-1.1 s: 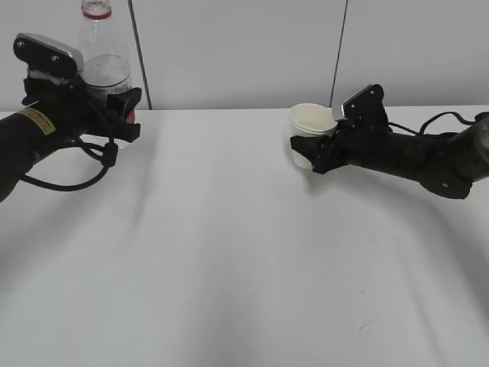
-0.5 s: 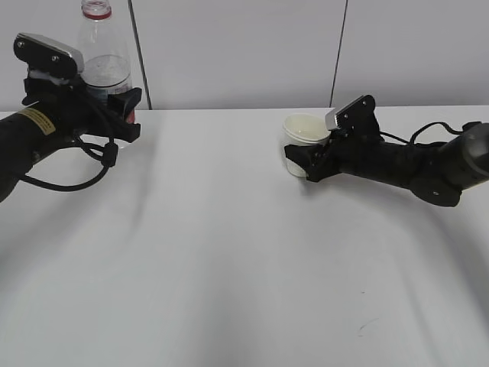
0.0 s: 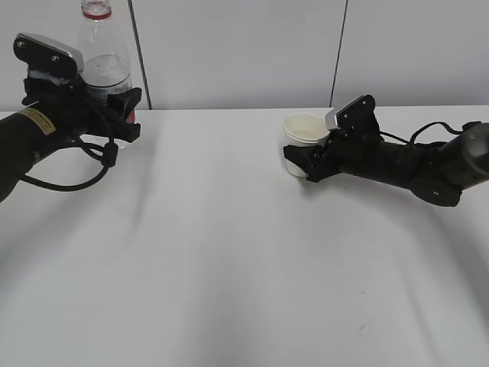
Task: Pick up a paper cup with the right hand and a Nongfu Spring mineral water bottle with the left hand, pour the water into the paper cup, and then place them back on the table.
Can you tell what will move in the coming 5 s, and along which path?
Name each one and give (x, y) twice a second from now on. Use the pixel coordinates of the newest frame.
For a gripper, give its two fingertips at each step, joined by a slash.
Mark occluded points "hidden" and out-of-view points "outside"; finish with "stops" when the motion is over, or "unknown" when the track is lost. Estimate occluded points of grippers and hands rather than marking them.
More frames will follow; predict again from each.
clear water bottle with red label: (107, 78) (107, 78) (107, 78) (107, 78) (107, 78) (104, 81) (91, 94) (103, 121) (105, 125) stops
robot's left gripper: (111, 80)/(135, 90) (111, 80)/(135, 90) (111, 80)/(135, 90) (111, 80)/(135, 90) (111, 80)/(135, 90) (110, 80)/(134, 89) (96, 101)/(119, 103) (108, 130)/(131, 133) (106, 129)/(137, 134) (97, 156)/(130, 162) (35, 143)/(78, 146)
robot's right gripper: (288, 152)/(307, 138) (287, 153)/(308, 138) (288, 156)/(311, 142) (289, 168)/(311, 155) (300, 175)/(323, 163) (313, 171)/(339, 160) (331, 113)/(363, 98) (334, 99)/(366, 85) (332, 103)/(362, 90) (332, 104)/(361, 90) (354, 127)/(386, 115)

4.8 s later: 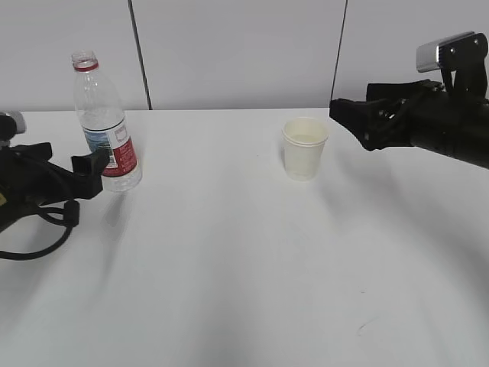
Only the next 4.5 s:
robot's left gripper: (56, 149)/(96, 153) outside/(38, 186) outside outside outside outside outside outside stops
robot's right gripper: (336, 110)/(366, 98) (408, 184)/(449, 175) (408, 249)/(450, 231) outside outside outside outside outside outside outside

